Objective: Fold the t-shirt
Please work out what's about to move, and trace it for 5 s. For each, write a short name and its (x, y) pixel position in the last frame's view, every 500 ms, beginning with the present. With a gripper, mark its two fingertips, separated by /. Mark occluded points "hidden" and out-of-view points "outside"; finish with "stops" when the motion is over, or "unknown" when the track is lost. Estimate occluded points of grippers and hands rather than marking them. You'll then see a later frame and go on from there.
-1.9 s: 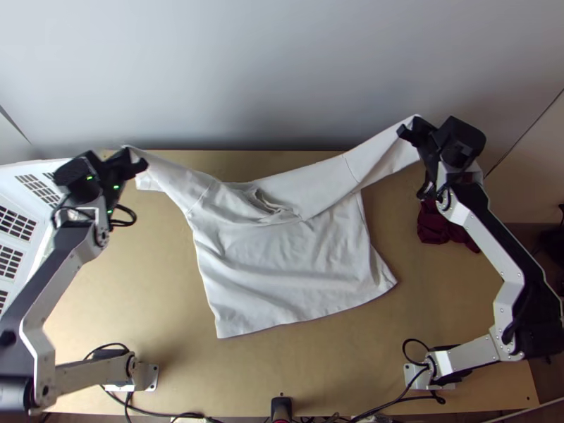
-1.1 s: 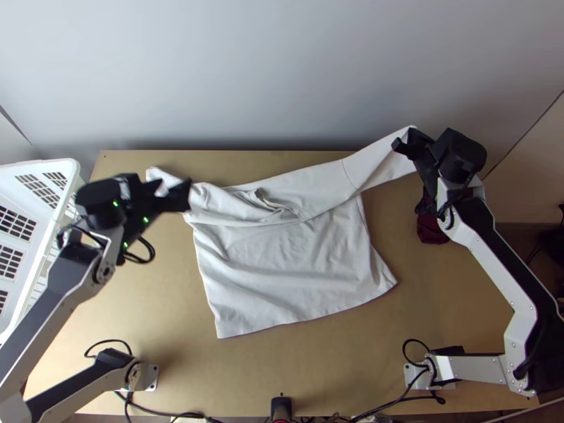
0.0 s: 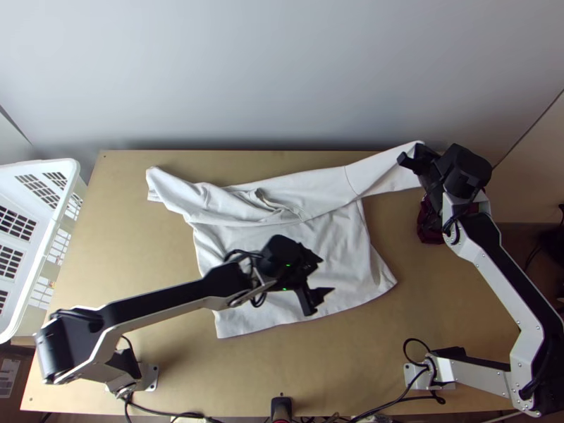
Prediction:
white t-shirt: (285, 241) (286, 240) (287, 240) (288, 240) (286, 236) (282, 232) (283, 207) (286, 165) (265, 187) (252, 262) (255, 237)
robot's left gripper: (324, 263)/(336, 293) (357, 278)/(364, 311) (376, 271)/(384, 300) (383, 273)/(393, 301) (380, 283)/(385, 299) (371, 255)/(371, 255) (328, 183)/(328, 183) (134, 92)/(134, 92) outside outside outside
robot's right gripper: (417, 143)/(417, 143) (428, 138)/(428, 138) (436, 136)/(436, 136) (438, 139)/(438, 139) (439, 136)/(439, 136) (438, 138)/(438, 138) (451, 127)/(451, 127) (542, 83)/(542, 83) outside outside outside

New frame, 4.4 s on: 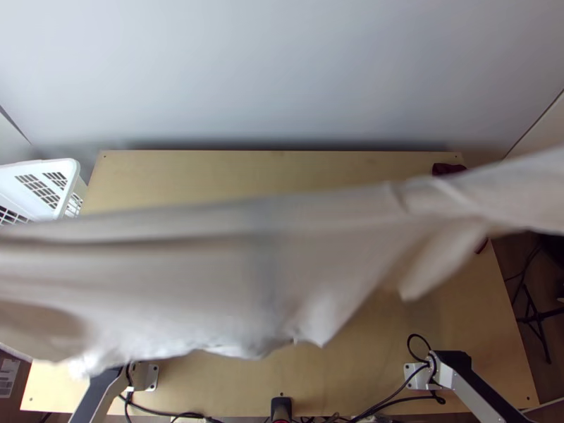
white t-shirt: (251, 267) (255, 242) (258, 218) (259, 204) (258, 206) (257, 211) (257, 219) (257, 226) (257, 229) (257, 233) (257, 235)
robot's left gripper: outside outside outside (87, 134)/(87, 134) (137, 121)/(137, 121) (161, 130)/(161, 130) (165, 139)/(165, 139) (159, 143)/(159, 143) (160, 143)/(160, 144) (165, 159)/(165, 159) (159, 180)/(159, 180)
robot's right gripper: outside outside outside (463, 82)/(463, 82) (399, 90)/(399, 90) (380, 107)/(380, 107) (374, 136)/(374, 136) (360, 169)/(360, 169) (347, 198)/(347, 198) (338, 216)/(339, 216) (334, 235)/(334, 235)

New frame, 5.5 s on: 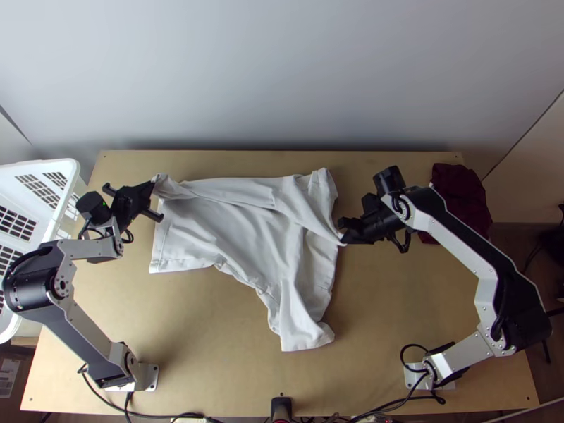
robot's left gripper: (155, 182)/(155, 182) (143, 189)/(166, 205) (128, 218)/(153, 236) (136, 257)/(157, 277) (145, 270)/(164, 290) (147, 264)/(166, 282) (149, 260)/(168, 278) (148, 256)/(168, 273) (147, 254)/(166, 270) (155, 265)/(155, 265) (141, 242)/(141, 242)
robot's right gripper: (340, 243)/(340, 243) (326, 252)/(349, 256) (318, 286)/(343, 284) (323, 328)/(344, 319) (325, 342)/(345, 331) (313, 349)/(334, 334) (319, 340)/(322, 337) (317, 339)/(317, 339) (310, 335)/(311, 335) (309, 334)/(309, 334) (312, 304)/(312, 304)

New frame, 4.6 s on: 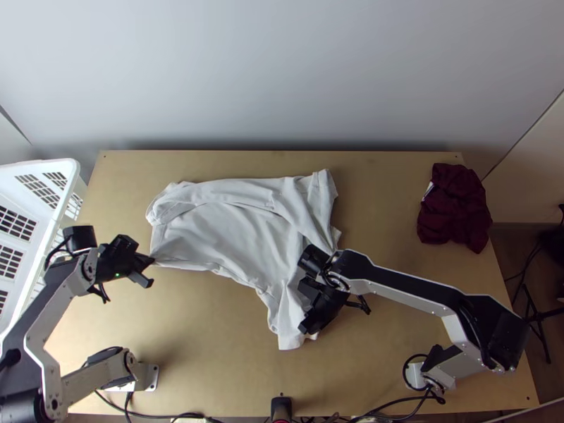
white t-shirt: (256, 240) (256, 231) (256, 222) (257, 210) (255, 206) (255, 207) (254, 206) (254, 206) (254, 206) (253, 205) (251, 202)
robot's left gripper: (153, 261)/(153, 261) (139, 237)/(139, 237) (137, 210)/(138, 210) (137, 196)/(137, 196) (140, 201)/(140, 201) (144, 199)/(144, 199) (132, 191)/(156, 192) (118, 205)/(142, 203) (142, 210)/(160, 207) (154, 204)/(170, 200) (170, 191)/(171, 191)
robot's right gripper: (309, 334)/(309, 334) (314, 288)/(315, 288) (326, 226)/(326, 226) (329, 177)/(330, 177) (322, 162)/(322, 162) (325, 171)/(325, 171) (306, 178)/(331, 176) (317, 201)/(347, 196) (333, 214)/(362, 210) (338, 213)/(368, 210) (340, 217)/(370, 216)

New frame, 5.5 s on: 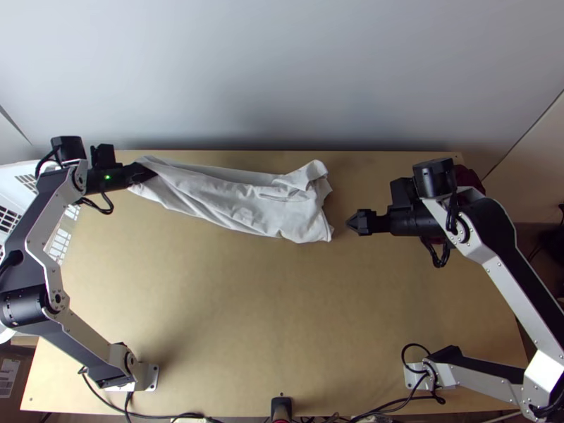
white t-shirt: (248, 199) (260, 200) (271, 200) (284, 201) (293, 205) (293, 205) (293, 205) (293, 205) (288, 203) (296, 191) (353, 162)
robot's left gripper: (160, 172)/(161, 172) (193, 167)/(194, 167) (242, 166)/(243, 166) (292, 171)/(294, 171) (308, 176)/(330, 180) (277, 158)/(301, 161) (234, 175)/(259, 181) (186, 191)/(214, 195) (150, 202)/(179, 204) (144, 216)/(173, 217) (142, 233)/(170, 233)
robot's right gripper: (343, 224)/(372, 223) (350, 240)/(379, 239) (358, 256)/(386, 255) (364, 269)/(392, 269) (364, 270)/(392, 270) (356, 266)/(382, 269) (340, 244)/(362, 251) (318, 227)/(340, 235) (291, 207)/(313, 215) (297, 200)/(300, 200) (350, 151)/(354, 152)

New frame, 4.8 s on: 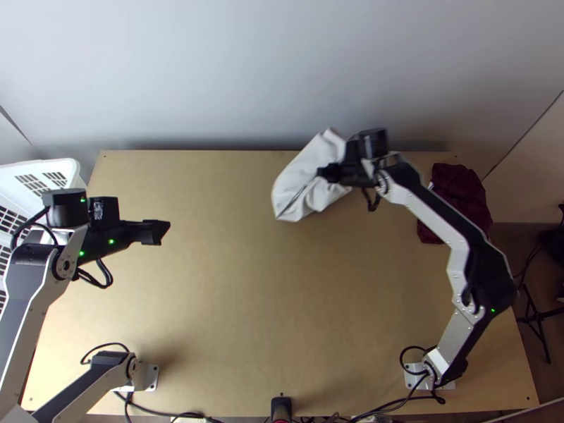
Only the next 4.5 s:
white t-shirt: (316, 176) (407, 141) (464, 173) (460, 196) (463, 203) (466, 206) stops
robot's left gripper: (142, 226)/(171, 226) (143, 238)/(171, 238) (146, 239)/(174, 239) (143, 245)/(171, 246) (137, 254)/(166, 257) (129, 262)/(159, 266) (115, 263)/(147, 265) (112, 252)/(143, 251) (125, 256)/(155, 259) (132, 258)/(161, 263)
robot's right gripper: (321, 171)/(324, 171) (412, 135)/(415, 136) (475, 168)/(478, 170) (473, 208)/(477, 210) (456, 224)/(485, 236) (454, 252)/(491, 258) (432, 237)/(468, 242) (405, 227)/(438, 226) (412, 237)/(447, 233) (411, 251)/(447, 247)

